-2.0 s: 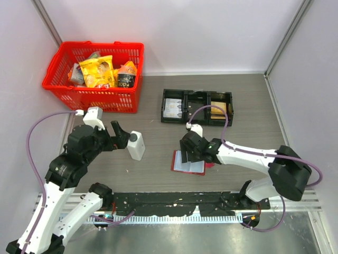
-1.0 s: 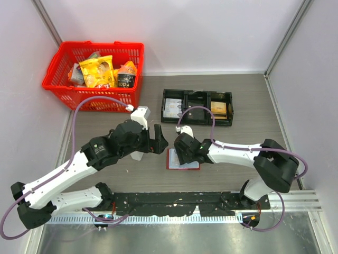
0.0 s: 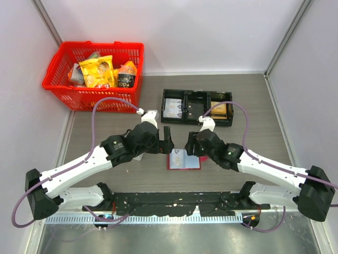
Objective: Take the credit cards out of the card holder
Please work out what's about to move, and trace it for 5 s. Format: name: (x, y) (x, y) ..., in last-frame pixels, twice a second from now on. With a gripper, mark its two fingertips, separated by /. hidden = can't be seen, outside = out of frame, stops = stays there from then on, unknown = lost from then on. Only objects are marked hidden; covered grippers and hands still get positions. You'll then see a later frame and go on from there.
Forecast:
red card holder: (184, 159) (184, 159) (184, 159) (183, 160) (183, 160) (183, 160) (184, 159) (186, 160) (189, 162) (191, 163) (192, 164)
pale credit card: (177, 159) (177, 159) (177, 159) (177, 159) (176, 159) (176, 159) (177, 158) (179, 159) (182, 161) (184, 163) (185, 164)
robot's left gripper: (155, 143)/(173, 145) (163, 143)/(181, 143) (162, 140)/(177, 139) (166, 146)/(182, 146) (165, 154)/(181, 154) (166, 159)/(178, 158) (168, 156)/(175, 156) (173, 157)/(175, 157) (176, 161)/(177, 161) (178, 163)/(179, 163) (178, 163)/(179, 163)
robot's right gripper: (186, 147)/(197, 146) (172, 152)/(180, 151) (178, 154)/(187, 154) (182, 157)/(188, 157) (181, 158)/(184, 159) (182, 159)/(185, 159) (180, 159)/(183, 159) (182, 160)/(184, 160) (187, 158)/(190, 159) stops

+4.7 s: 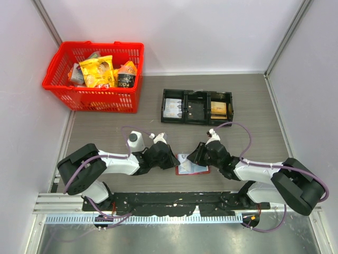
red card holder: (192, 164) (192, 164) (191, 164) (190, 164) (187, 163) (186, 161) stops
pale credit card: (185, 164) (184, 164) (184, 164) (182, 164) (180, 163) stops
robot's left gripper: (179, 163)/(179, 163) (178, 163)/(179, 163) (177, 163)/(181, 162) (175, 163)/(179, 162) (172, 163)/(178, 161) (173, 162)/(177, 161) (168, 164)/(173, 162) (167, 164)/(173, 163) (168, 165)/(173, 164) (169, 165)/(172, 164) (171, 164)/(173, 164)
robot's right gripper: (188, 158)/(191, 158) (189, 160)/(190, 160) (187, 162)/(189, 162) (183, 161)/(185, 161) (181, 162)/(183, 162) (181, 158)/(183, 159) (182, 158)/(184, 158) (183, 160)/(186, 161) (181, 161)/(185, 161) (179, 161)/(183, 162) (179, 160)/(182, 160)

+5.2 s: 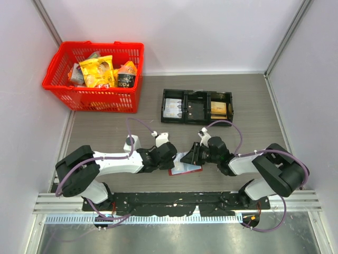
robot's right gripper: (180, 160)/(182, 161) (182, 159)/(183, 160) (183, 160)/(183, 160) (184, 160)/(184, 160) (187, 161)/(187, 161) (188, 162)/(188, 162) (186, 161)/(187, 161) stops

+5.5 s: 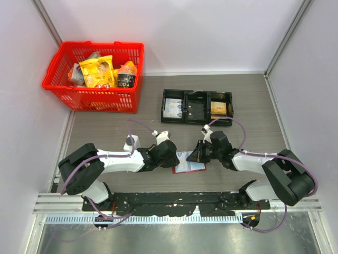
robot's left gripper: (174, 162)/(178, 161) (169, 163)/(177, 162) (170, 159)/(172, 158) (171, 161)/(172, 161) (172, 161)/(173, 161) (172, 161)/(173, 161) (173, 162)/(174, 162) (175, 163)/(175, 163) stops
robot's right gripper: (187, 159)/(187, 159) (188, 158)/(190, 158) (183, 153)/(187, 154) (180, 158)/(186, 159) (179, 158)/(185, 159) (180, 157)/(182, 157) (180, 160)/(184, 161) (182, 155)/(188, 156) (183, 158)/(189, 159) (182, 158)/(188, 158) (181, 155)/(184, 156)

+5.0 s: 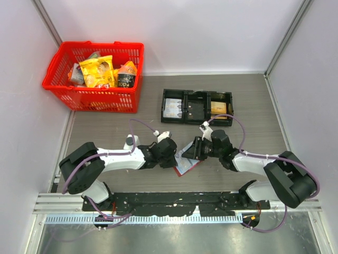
red card holder: (187, 159) (186, 157) (185, 160) (185, 164) (185, 165) (185, 165) (184, 165) (181, 164) stops
pale credit card: (182, 162) (182, 162) (180, 163) (178, 163) stops
robot's left gripper: (177, 164)/(177, 164) (176, 165)/(176, 165) (173, 164)/(173, 164) (169, 160)/(169, 160) (169, 160)/(169, 160) (170, 161)/(170, 161) (170, 162)/(170, 162) (174, 162)/(174, 162) (170, 160)/(175, 160) (167, 160)/(178, 159) (166, 162)/(177, 161)
robot's right gripper: (182, 156)/(185, 156) (180, 156)/(182, 156) (181, 158)/(183, 158) (181, 164)/(183, 164) (181, 162)/(182, 162) (181, 165)/(182, 165) (180, 163)/(182, 164) (180, 158)/(180, 158) (181, 159)/(184, 160) stops

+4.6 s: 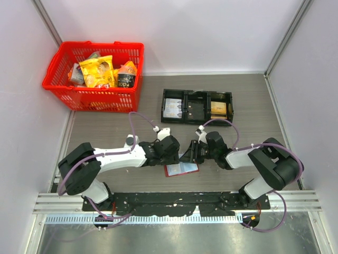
robot's left gripper: (167, 160)/(178, 159) (167, 162)/(177, 161) (171, 161)/(177, 160) (175, 157)/(182, 155) (168, 160)/(178, 158) (166, 159)/(177, 157) (165, 158)/(177, 157) (165, 155)/(177, 154) (166, 156)/(177, 155) (171, 155)/(179, 155) (171, 158)/(178, 158)

